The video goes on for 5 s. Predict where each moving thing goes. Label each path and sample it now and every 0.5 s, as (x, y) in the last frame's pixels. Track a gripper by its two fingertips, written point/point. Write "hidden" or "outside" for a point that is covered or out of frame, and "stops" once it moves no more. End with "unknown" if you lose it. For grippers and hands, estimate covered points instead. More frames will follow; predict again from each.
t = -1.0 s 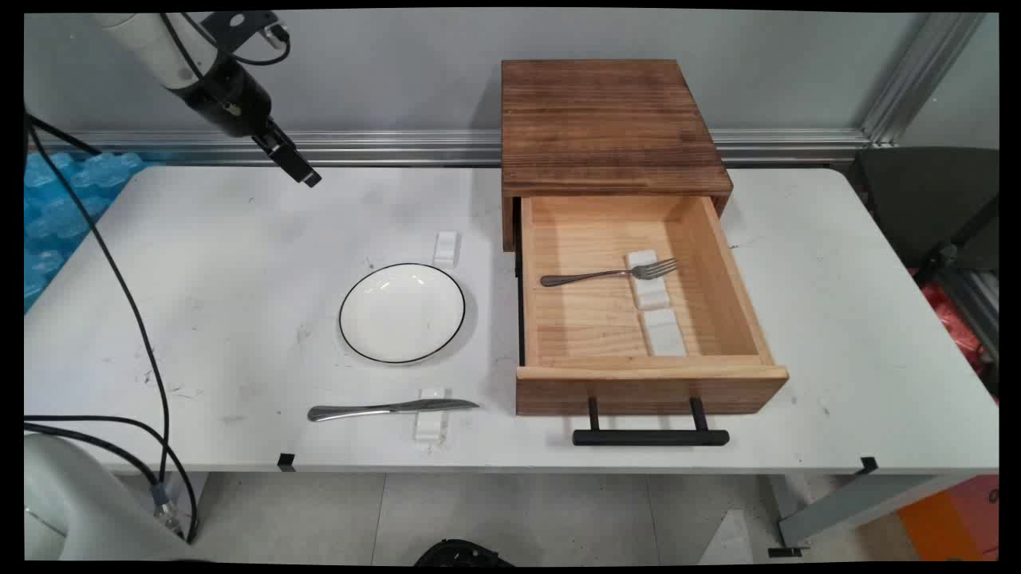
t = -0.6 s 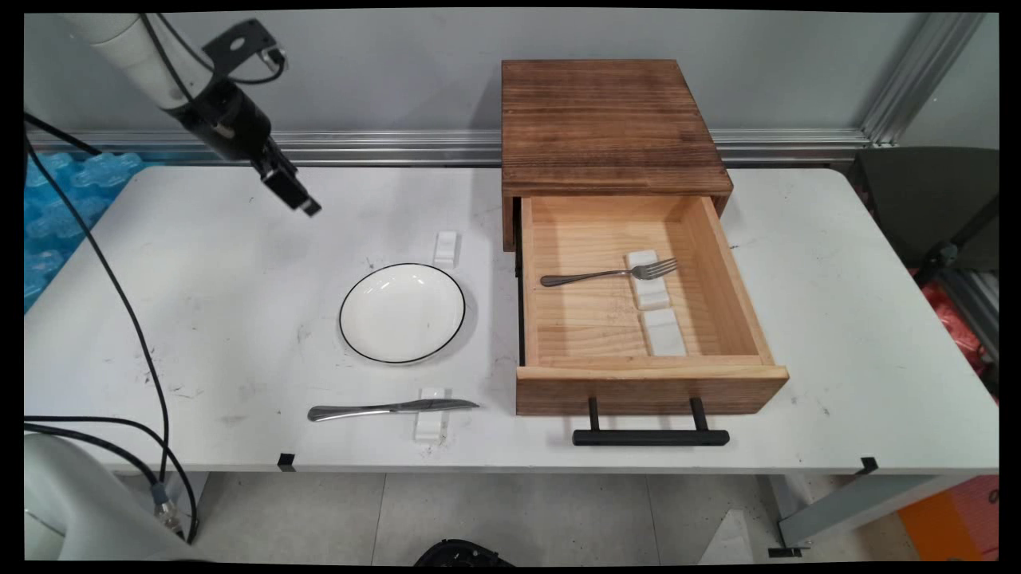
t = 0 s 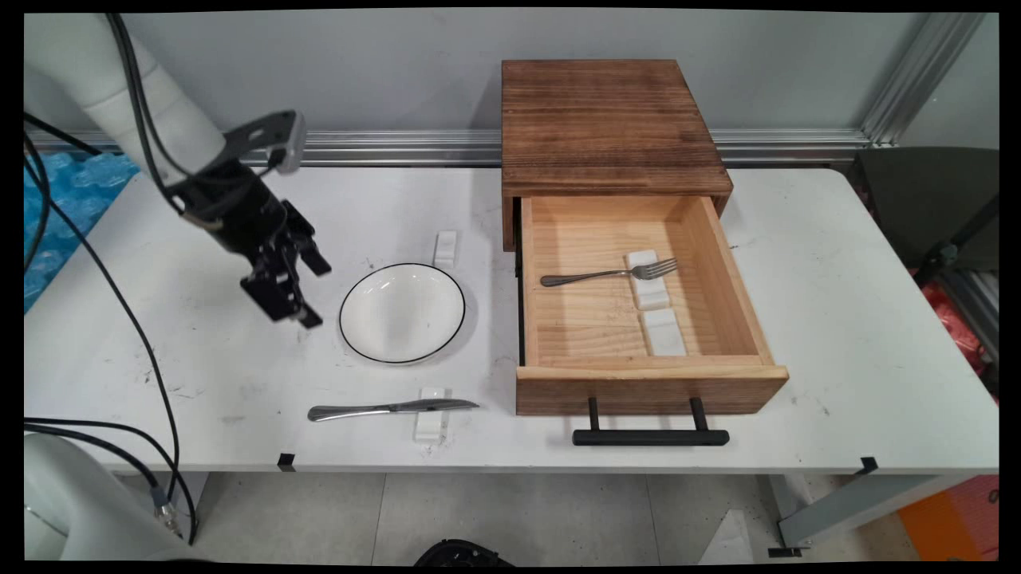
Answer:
silver table knife: (392, 408) (392, 408) (392, 408) (392, 408) (392, 408) (392, 409) (388, 408) (377, 400) (368, 362) (427, 301) (530, 259)
black robot gripper: (314, 324)/(325, 269) (326, 386)/(345, 324) (356, 418)/(370, 352) (374, 433)/(383, 368) (378, 436)/(386, 373) (383, 431)/(388, 387) (382, 415)/(383, 403) (371, 407)/(372, 395) (360, 368)/(363, 357) (417, 310)/(419, 298) (519, 271)/(517, 258)

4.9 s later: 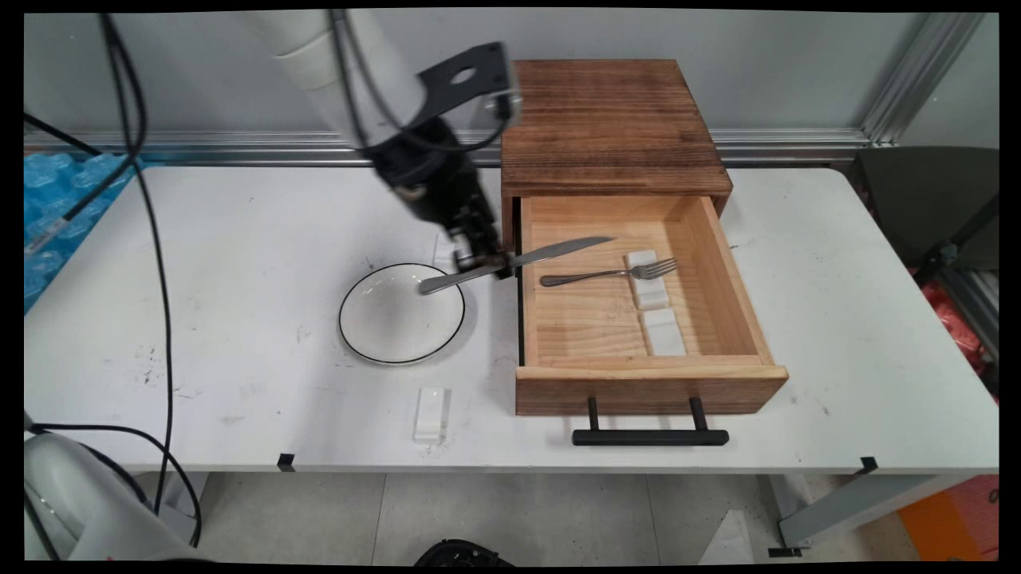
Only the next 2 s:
silver table knife: (517, 262) (611, 249) (640, 273) (641, 300) (640, 316)
black robot gripper: (506, 273)/(504, 260) (602, 261)/(597, 249) (630, 282)/(625, 271) (629, 310)/(624, 299) (629, 326)/(624, 315)

